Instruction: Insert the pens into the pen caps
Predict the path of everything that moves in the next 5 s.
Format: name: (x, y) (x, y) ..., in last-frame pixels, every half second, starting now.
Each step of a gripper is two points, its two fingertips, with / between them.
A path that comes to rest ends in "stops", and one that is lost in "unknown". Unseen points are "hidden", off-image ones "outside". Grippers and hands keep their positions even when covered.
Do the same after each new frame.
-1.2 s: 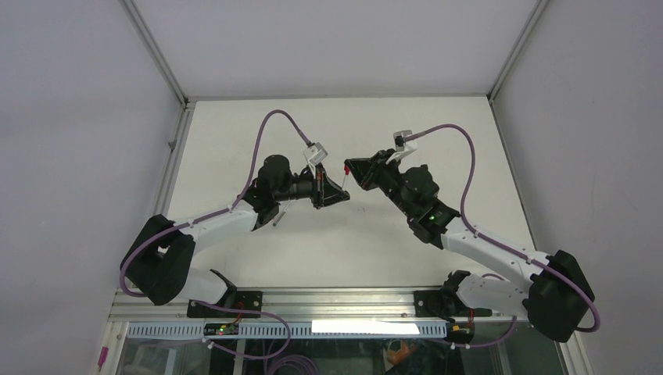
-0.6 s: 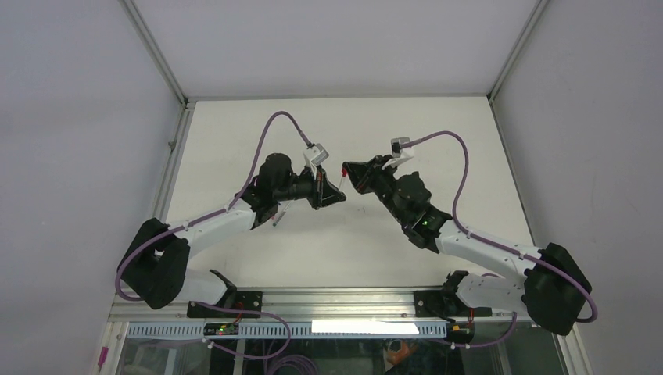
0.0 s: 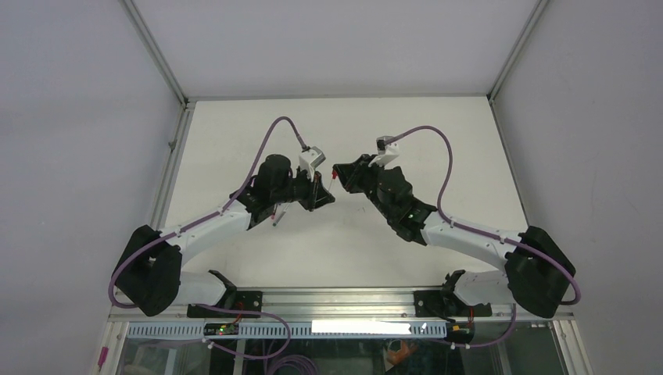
white pen with red end: (330, 189) (329, 187) (328, 185) (330, 186) (327, 185) (323, 187) (323, 187) (316, 173) (308, 169) (301, 186) (301, 197)
red pen cap: (335, 174) (330, 172) (325, 171) (326, 172) (322, 172) (319, 174) (321, 174) (318, 159) (312, 155) (304, 171) (305, 183)
robot's left gripper: (333, 195)/(334, 196) (326, 188)/(328, 189) (333, 189)/(334, 190) (335, 190)/(335, 192) (333, 189)/(333, 191) (329, 192)/(329, 193) (328, 191)/(328, 193) (323, 166)/(323, 167) (311, 178)/(312, 179) (300, 196)/(302, 196) (299, 209)/(301, 210)
robot's right gripper: (334, 168)/(336, 168) (328, 164)/(330, 164) (322, 164)/(324, 164) (324, 167)/(326, 166) (320, 168)/(321, 167) (316, 171)/(318, 171) (319, 169)/(320, 168) (336, 178)/(347, 173) (360, 174)/(373, 170) (357, 182)/(370, 179) (360, 183)/(373, 179)

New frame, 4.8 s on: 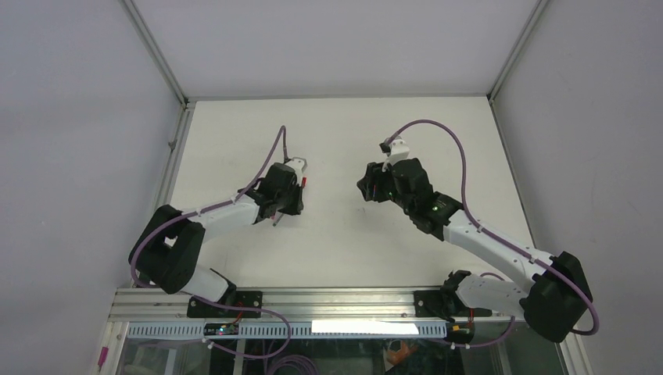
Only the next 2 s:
robot's left gripper: (299, 206)/(301, 206) (301, 211)/(303, 211) (300, 209)/(307, 211) (287, 172)/(308, 177) (256, 161)/(279, 162)
robot's right gripper: (359, 183)/(372, 179) (360, 184)/(374, 180) (362, 185)/(376, 182) (364, 179)/(382, 175) (394, 161)/(417, 163)

